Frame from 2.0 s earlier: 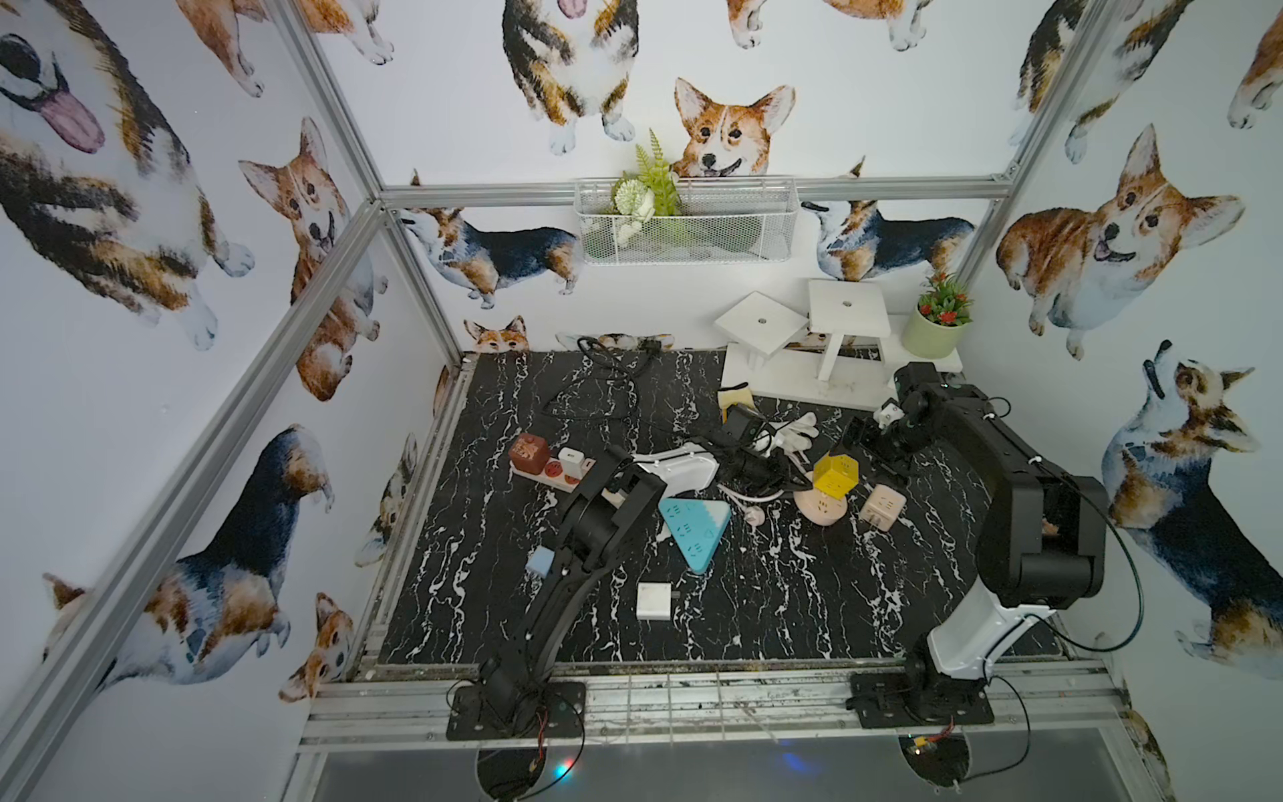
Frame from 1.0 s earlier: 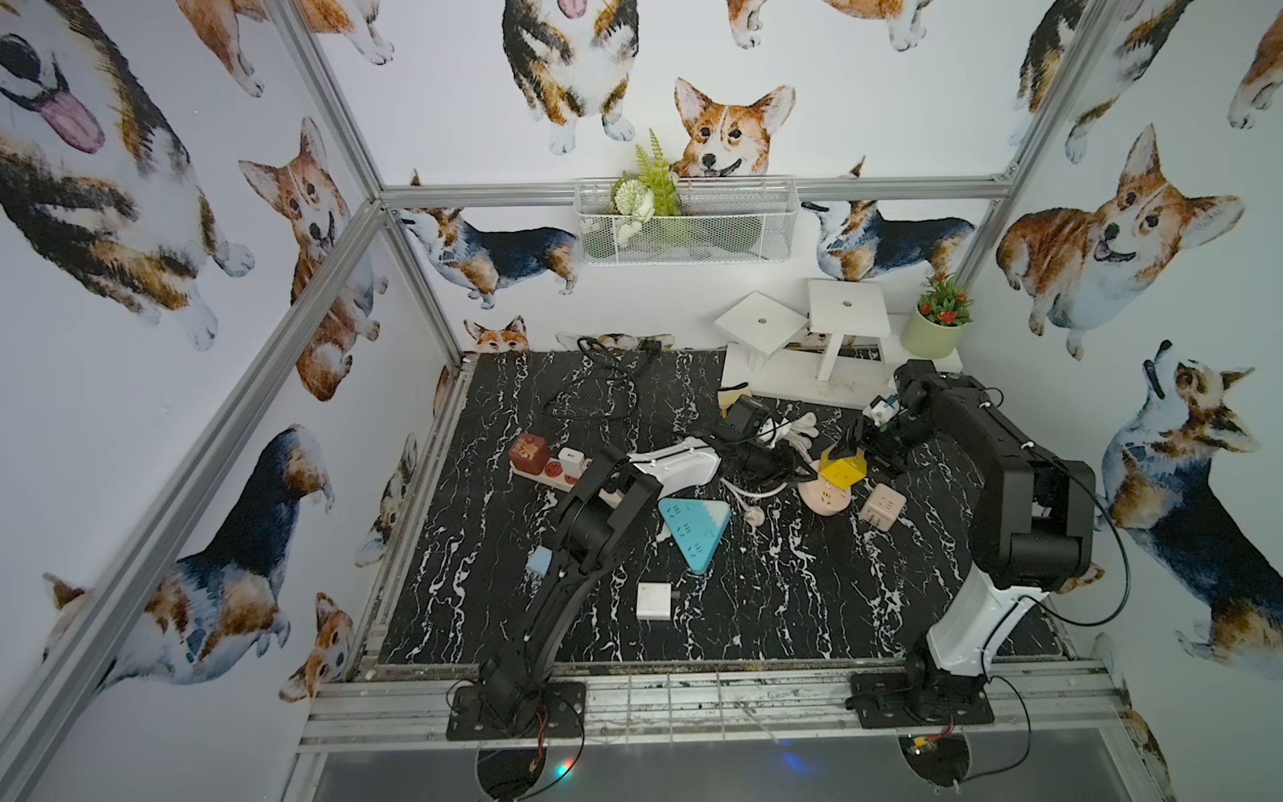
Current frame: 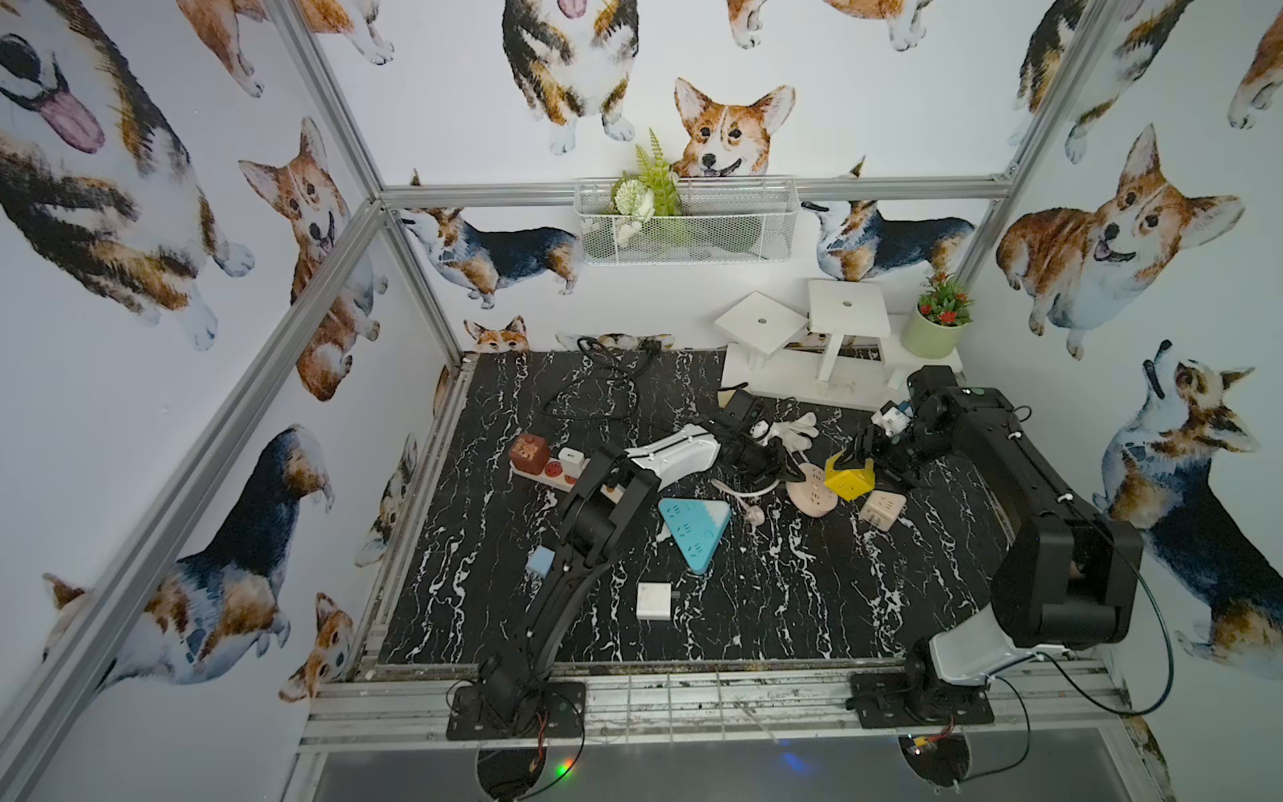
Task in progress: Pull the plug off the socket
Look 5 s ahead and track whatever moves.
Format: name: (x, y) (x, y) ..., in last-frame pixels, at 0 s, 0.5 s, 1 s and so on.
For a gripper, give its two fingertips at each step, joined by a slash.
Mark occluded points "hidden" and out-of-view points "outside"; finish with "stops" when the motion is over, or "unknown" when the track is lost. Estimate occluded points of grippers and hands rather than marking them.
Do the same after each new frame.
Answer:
yellow cube plug adapter: (850, 477) (845, 519) (831, 536) (831, 544) (840, 549) stops
beige power strip with red sockets: (569, 477) (569, 477) (569, 477) (569, 477) (569, 477) (569, 477) (569, 477) (570, 476) (573, 471) (579, 463) (590, 461)
left gripper: (786, 483)/(804, 471) (774, 467)/(794, 452) (751, 449)/(769, 432) (687, 437)/(709, 423) (614, 432)/(640, 423) (572, 448)/(600, 436) (571, 466)/(596, 455) (584, 474)/(605, 462) (585, 472)/(605, 460) (587, 467)/(605, 455) (596, 469)/(612, 453)
right gripper: (832, 467)/(872, 485) (829, 509)/(869, 525) (813, 526)/(853, 542) (811, 527)/(858, 546) (804, 493)/(852, 512) (748, 456)/(788, 474) (711, 445)/(747, 463) (700, 447)/(735, 467) (677, 453)/(710, 472) (648, 469)/(678, 489) (635, 470)/(658, 495)

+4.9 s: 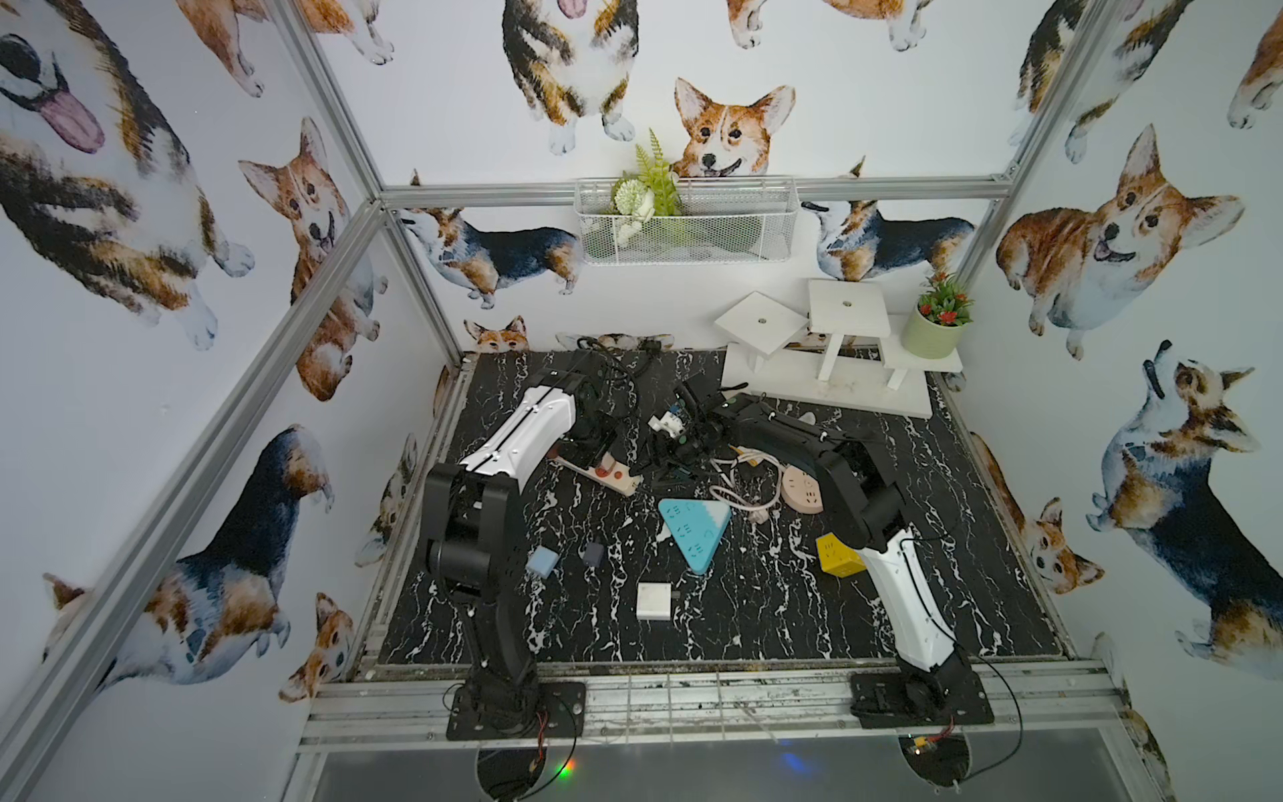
beige power strip with red sockets: (589, 461) (593, 459) (595, 461) (597, 461) (600, 464) (606, 469) (607, 463) (606, 458) (608, 461) stops
small pink plug: (605, 463) (609, 463) (611, 467) (611, 467) (609, 471) (601, 476) (568, 492) (573, 505) stops
left gripper: (595, 469)/(611, 453) (599, 469)/(615, 453) (601, 475)/(618, 457) (601, 475)/(618, 457) (599, 479)/(615, 461) (593, 484)/(607, 466) (558, 500)/(572, 482) (560, 507)/(576, 488) (559, 491)/(580, 464) (580, 470)/(599, 445) (594, 463)/(609, 440)
right gripper: (635, 469)/(660, 495) (629, 473)/(649, 495) (629, 479)/(648, 499) (629, 481)/(649, 501) (632, 486)/(652, 506) stops

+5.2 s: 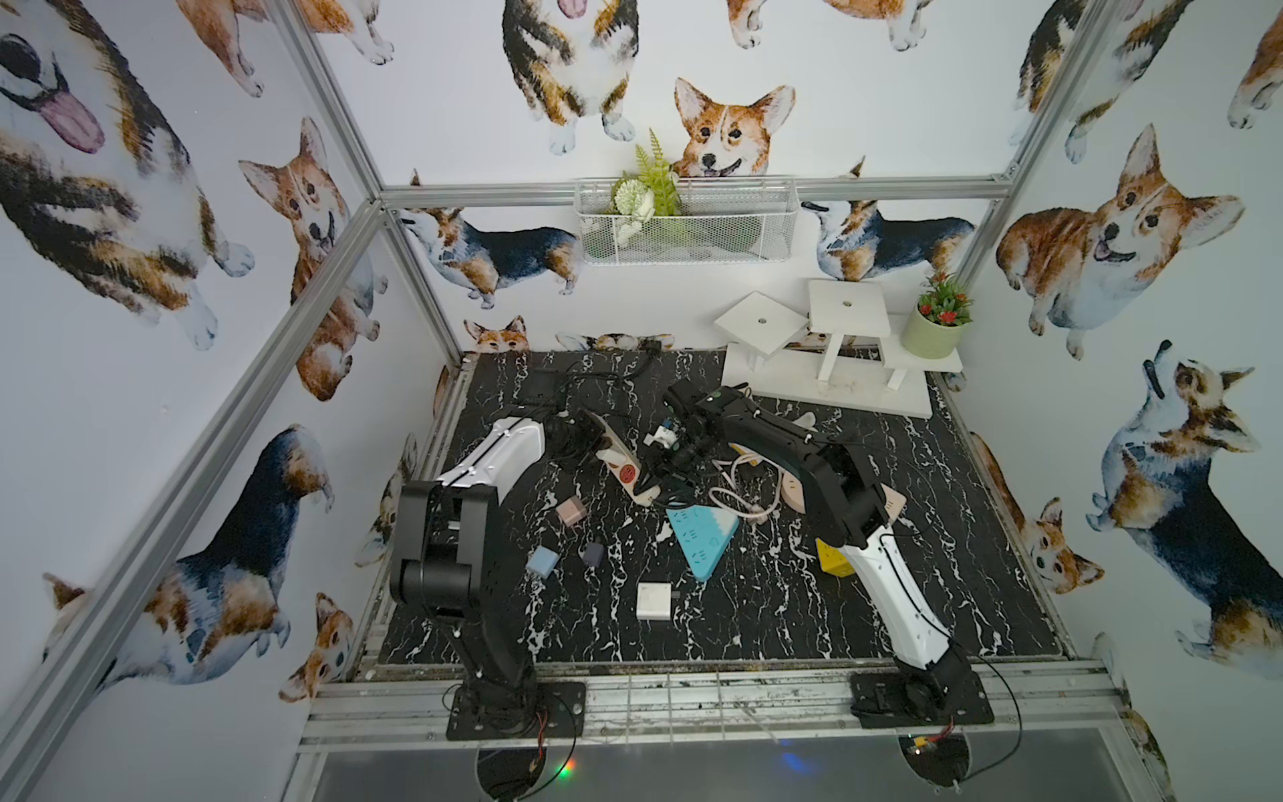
beige power strip with red sockets: (618, 463) (623, 467) (625, 471) (635, 471) (645, 471) (634, 472) (628, 476) stops
small white plug: (609, 453) (613, 459) (613, 461) (595, 451) (583, 467) (550, 467) (532, 478) (529, 486) stops
dark red cube plug adapter: (587, 427) (591, 429) (597, 433) (609, 429) (621, 429) (614, 430) (608, 436) (605, 440) stops
left gripper: (597, 463)/(611, 441) (603, 465)/(615, 447) (601, 467)/(613, 449) (583, 455)/(595, 439) (571, 471)/(583, 455) (539, 474)/(550, 457) (520, 488)/(532, 466) (511, 488)/(531, 461) (527, 463)/(551, 437) (579, 448)/(600, 420) (593, 459)/(611, 431)

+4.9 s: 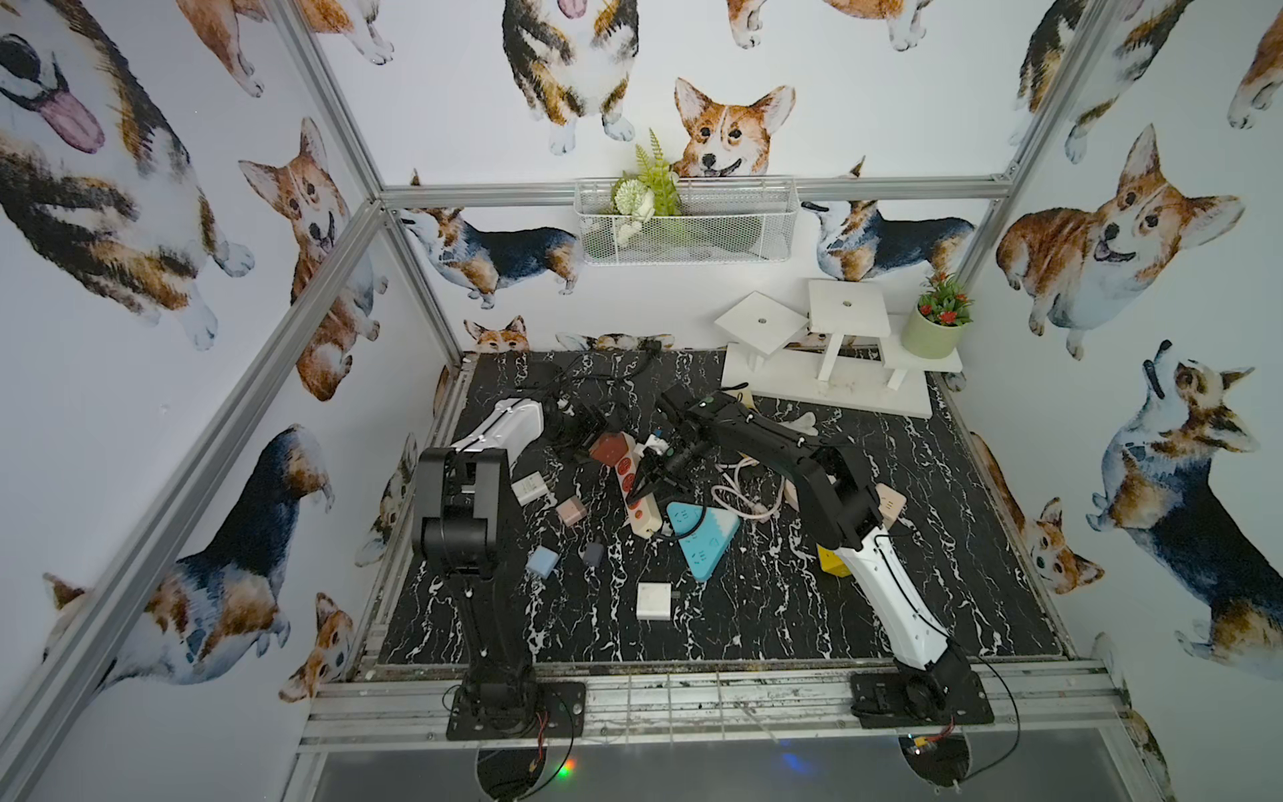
dark red cube plug adapter: (607, 447) (607, 447) (603, 443) (601, 437) (601, 433) (591, 437) (574, 436) (547, 435) (516, 445) (500, 457) (499, 461)
left gripper: (593, 459)/(611, 431) (593, 459)/(611, 431) (587, 455)/(607, 427) (586, 450)/(607, 422) (587, 446)/(607, 418) (577, 449)/(599, 421) (560, 449)/(582, 420) (533, 448)/(556, 419) (502, 457)/(526, 429) (486, 468)/(510, 440) (481, 471)/(507, 441)

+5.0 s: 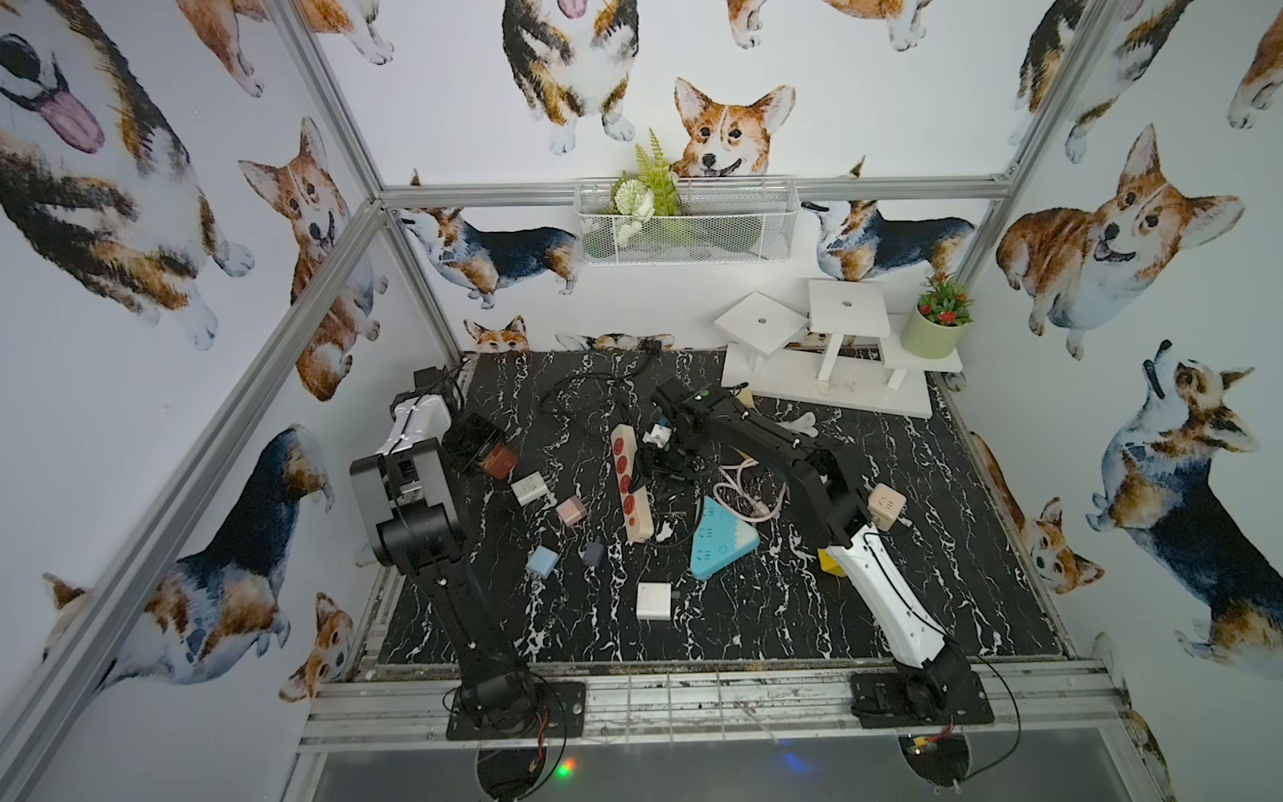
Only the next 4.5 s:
dark red cube plug adapter: (499, 461) (495, 469) (491, 481) (493, 483) (503, 490) (510, 501) (511, 505) hidden hidden hidden
left gripper: (481, 471)/(507, 441) (473, 477)/(501, 445) (467, 477)/(497, 443) (464, 455)/(489, 428) (487, 470)/(513, 444) (504, 475)/(531, 454) (523, 467)/(551, 459) (535, 479)/(561, 477) stops
right gripper: (629, 489)/(660, 487) (649, 467)/(678, 475) (664, 429)/(690, 445) (755, 404)/(778, 427) (780, 404)/(799, 429) (794, 427)/(815, 450) (812, 457)/(838, 475) (826, 459)/(852, 481) (848, 477)/(864, 499) (852, 481)/(868, 503)

